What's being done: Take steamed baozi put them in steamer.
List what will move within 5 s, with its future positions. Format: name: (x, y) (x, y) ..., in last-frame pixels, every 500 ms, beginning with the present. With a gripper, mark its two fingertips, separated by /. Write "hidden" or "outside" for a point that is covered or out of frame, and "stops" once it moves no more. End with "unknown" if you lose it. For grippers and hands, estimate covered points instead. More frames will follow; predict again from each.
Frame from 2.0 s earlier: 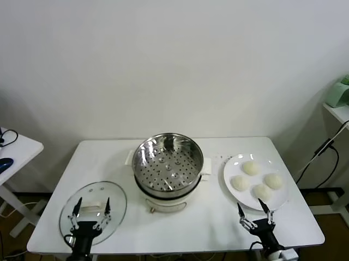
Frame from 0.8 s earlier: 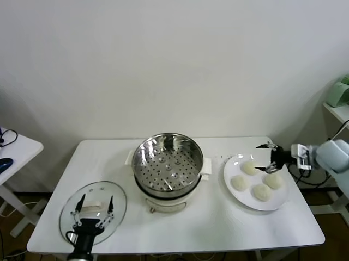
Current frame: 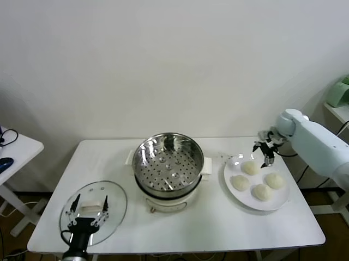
white baozi: (251, 167) (250, 167) (250, 167) (246, 162) (237, 147) (226, 137) (206, 142) (186, 148) (170, 152) stops
robot's left gripper: (78, 196)/(105, 197) (78, 198)/(105, 198) (78, 199)/(104, 200) (78, 199)/(105, 200) (78, 200)/(105, 200) (81, 202)/(107, 204) (81, 206)/(107, 208) stops
robot's right gripper: (253, 154)/(260, 171) (250, 160)/(257, 176) (248, 161)/(255, 177) (248, 162)/(253, 175) (242, 150)/(250, 163) (209, 125)/(223, 134) (169, 132)/(186, 135) (161, 148)/(178, 148) (161, 154)/(177, 154) (160, 156)/(179, 155) (167, 143)/(187, 145)

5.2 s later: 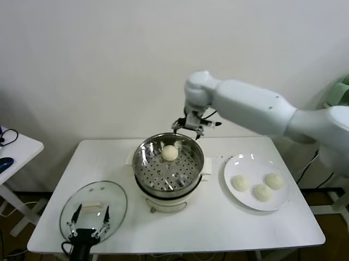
white baozi: (240, 183) (240, 183) (240, 183) (240, 183) (240, 182) (239, 180) (234, 164) (211, 138) (175, 136) (155, 157) (154, 164)
robot's right gripper: (180, 135)/(200, 143) (227, 140)/(238, 158) (241, 164)/(248, 182) (239, 173)/(245, 191) (236, 175)/(242, 192) (237, 176)/(241, 190) (233, 161)/(236, 175) (208, 126)/(210, 140) (168, 130)/(170, 144) (153, 153)/(156, 168) (151, 162)/(154, 177)

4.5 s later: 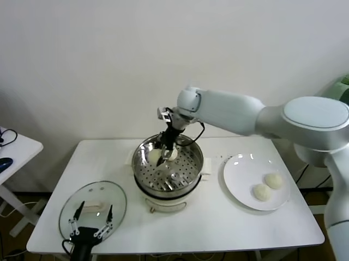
white baozi: (155, 157) (154, 164) (153, 169) stops
white baozi: (262, 192) (262, 192) (262, 192) (262, 192) (262, 192) (262, 192) (262, 192) (262, 192) (262, 192) (262, 189) (260, 184)
robot's right gripper: (153, 153)/(156, 168) (151, 162)/(154, 177) (151, 163)/(154, 180) (153, 158)/(157, 175) (184, 143)/(193, 161) (236, 152)/(247, 170) (254, 173)/(263, 192) (258, 183)/(268, 201) (258, 184)/(267, 202) (257, 185)/(264, 200) (255, 179)/(263, 194)

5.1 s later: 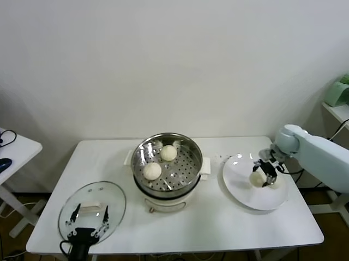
white baozi: (258, 178) (232, 141) (195, 147) (172, 164) (172, 174) (174, 180) stops
robot's left gripper: (78, 206)/(105, 207) (80, 207)/(107, 208) (81, 207)/(108, 209) (83, 208)/(110, 210) (85, 209)/(111, 211) (85, 209)/(111, 211) (85, 209)/(111, 211) (85, 207)/(111, 209) (83, 205)/(110, 207) (83, 205)/(109, 207) (81, 207)/(107, 209)
robot's right gripper: (252, 174)/(261, 188) (226, 135)/(242, 143) (183, 145)/(201, 144) (160, 169)/(178, 164) (161, 180)/(179, 173) (164, 188)/(182, 180) (164, 187)/(184, 179) (164, 169)/(185, 164) (203, 149)/(225, 157) (259, 150)/(273, 168) (278, 161)/(288, 179)

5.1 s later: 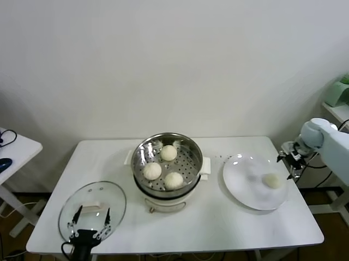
white baozi: (274, 181) (274, 181) (274, 181) (272, 180) (266, 166) (229, 142) (198, 135) (186, 151) (190, 158) (187, 160) (187, 161)
robot's left gripper: (81, 208)/(107, 209) (80, 207)/(106, 208) (80, 208)/(106, 209) (79, 208)/(106, 209) (81, 207)/(108, 208) (86, 202)/(112, 204) (89, 200)/(115, 202) (87, 199)/(113, 201) stops
robot's right gripper: (277, 162)/(287, 180) (270, 169)/(278, 186) (269, 172)/(277, 189) (269, 175)/(276, 189) (263, 163)/(268, 177) (233, 128)/(237, 142) (195, 127)/(198, 141) (185, 145)/(187, 159) (188, 153)/(191, 166) (186, 155)/(188, 168) (185, 155)/(188, 169)

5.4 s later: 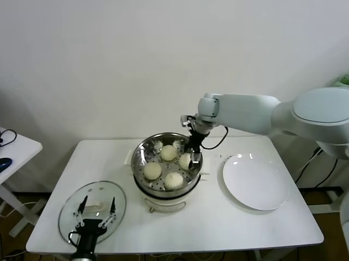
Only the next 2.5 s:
robot's left gripper: (85, 198)/(112, 199) (83, 197)/(110, 198) (79, 196)/(106, 197) (82, 194)/(109, 196) (78, 195)/(105, 196) (76, 196)/(103, 197)
robot's right gripper: (185, 154)/(188, 170) (182, 138)/(184, 156) (190, 121)/(187, 139) (200, 118)/(189, 136) (223, 137)/(205, 147) (245, 170)/(225, 175)

